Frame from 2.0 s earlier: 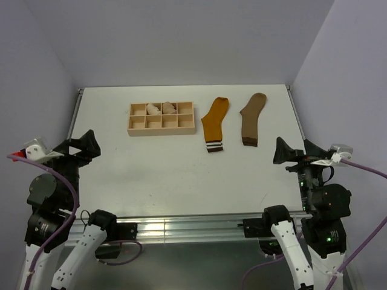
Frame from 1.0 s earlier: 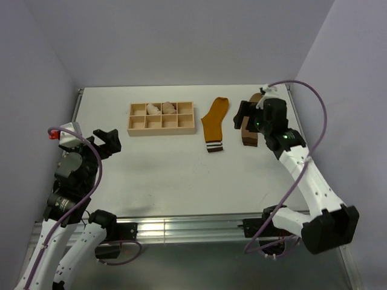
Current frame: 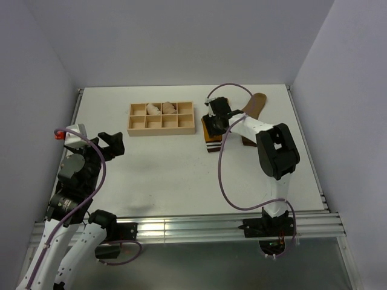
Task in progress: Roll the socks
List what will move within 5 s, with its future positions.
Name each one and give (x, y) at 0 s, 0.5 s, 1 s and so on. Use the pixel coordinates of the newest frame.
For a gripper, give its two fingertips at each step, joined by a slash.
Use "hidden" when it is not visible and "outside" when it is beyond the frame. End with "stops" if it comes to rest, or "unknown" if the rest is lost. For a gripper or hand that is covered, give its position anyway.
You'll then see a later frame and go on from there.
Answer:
mustard sock with striped cuff: (214, 124) (208, 132) (197, 146) (192, 155) (193, 155) (193, 155) (193, 154) (193, 154) (194, 153) stops
robot's left gripper: (98, 138)/(120, 132) (101, 137)/(123, 132) (101, 137)/(123, 132) (101, 137)/(123, 132) (94, 138)/(116, 131) (94, 139)/(116, 131) (97, 139)/(119, 132) (113, 142)/(133, 136) (133, 158)/(150, 151) (151, 166)/(165, 161) (165, 172)/(174, 169)
robot's right gripper: (209, 136)/(218, 133) (206, 144)/(213, 143) (178, 167)/(187, 166) (171, 162)/(183, 158) (174, 183)/(181, 174) (175, 184)/(180, 176) (174, 186)/(178, 179) (174, 180)/(174, 180) (176, 175)/(176, 175) stops

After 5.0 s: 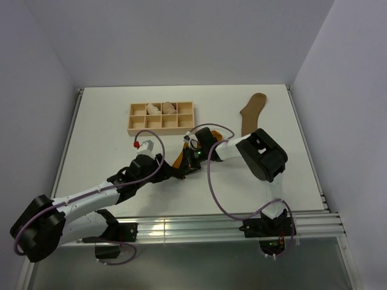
robot's left gripper: (166, 172)/(174, 169) (168, 170)/(172, 169) (172, 168)/(174, 168) (169, 164)/(177, 162) (163, 171)/(169, 168) (166, 175)/(169, 173) (169, 171)/(171, 170) (171, 169)/(174, 168) (175, 165)/(176, 165) (168, 172)/(170, 171) (169, 170)/(173, 168)

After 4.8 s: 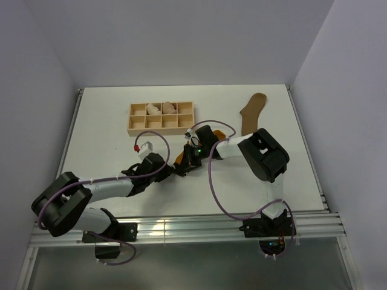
robot's left gripper: (168, 171)/(172, 169) (171, 168)/(174, 166) (173, 166)/(177, 164) (176, 163)/(178, 162) (176, 162)/(177, 162) (176, 163)/(177, 162) (176, 164)/(177, 163) (176, 164)/(177, 164) (176, 165)/(178, 164) (177, 165)/(178, 164) (173, 167)/(177, 165)
robot's right gripper: (178, 171)/(178, 171) (178, 171)/(178, 172) (178, 172)/(178, 172) (178, 171)/(178, 171) (187, 166)/(192, 165) (187, 181)/(197, 172) (180, 184)/(190, 174) (176, 182)/(184, 172) (178, 178)/(186, 169) (180, 174)/(183, 171) (181, 173)/(181, 172)

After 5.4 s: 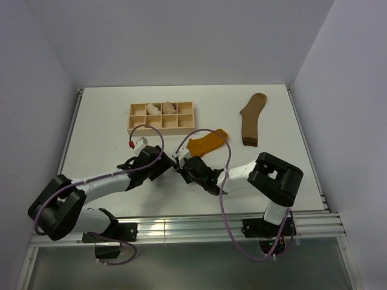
mustard sock with striped cuff: (201, 147) (194, 152) (191, 155) stops
robot's left gripper: (161, 170)/(173, 161) (154, 167)/(165, 158) (154, 173)/(163, 165) (157, 176)/(165, 170) stops
robot's right gripper: (181, 170)/(181, 170) (173, 170)/(174, 170) (172, 173)/(172, 173) (174, 178)/(175, 178) (174, 178)/(174, 178) (174, 178)/(174, 178) (174, 178)/(174, 178) (174, 178)/(174, 178) (174, 178)/(174, 178) (174, 178)/(174, 178) (175, 170)/(184, 166)

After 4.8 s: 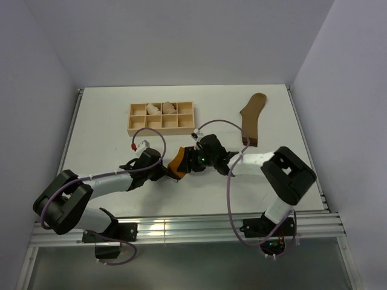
robot's left gripper: (166, 171)/(167, 170) (166, 172)/(167, 172) (167, 173)/(168, 173) (167, 173)/(168, 173) (160, 173)/(170, 167) (149, 174)/(160, 164) (152, 173)/(162, 164) (157, 176)/(167, 169) (163, 175)/(170, 170) (165, 174)/(168, 172) (165, 172)/(168, 171)
robot's right gripper: (177, 170)/(184, 169) (176, 187)/(184, 178) (172, 183)/(178, 175) (173, 180)/(174, 178) (172, 179)/(172, 179) (171, 173)/(171, 173) (174, 173)/(174, 173) (173, 178)/(173, 178) (173, 177)/(173, 177) (174, 177)/(176, 177) (173, 181)/(182, 175)

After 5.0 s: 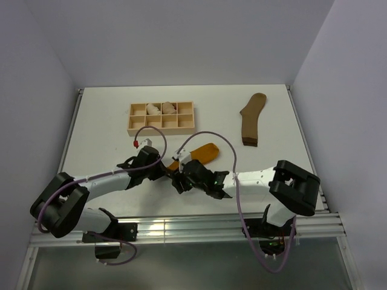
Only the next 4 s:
mustard sock with striped cuff: (192, 160) (192, 160) (192, 160) (193, 160) (193, 160) (192, 161) (195, 167) (197, 169) (198, 169)
robot's left gripper: (165, 172)/(168, 171) (166, 172)/(169, 170) (167, 172)/(170, 171) (164, 172)/(171, 169) (148, 170)/(160, 160) (150, 172)/(161, 163) (158, 178)/(169, 170) (163, 180)/(173, 174) (165, 180)/(174, 174)
robot's right gripper: (173, 182)/(182, 175) (175, 187)/(181, 177) (171, 183)/(175, 175) (173, 178)/(173, 178) (173, 177)/(173, 177) (174, 177)/(174, 177) (177, 181)/(177, 181) stops

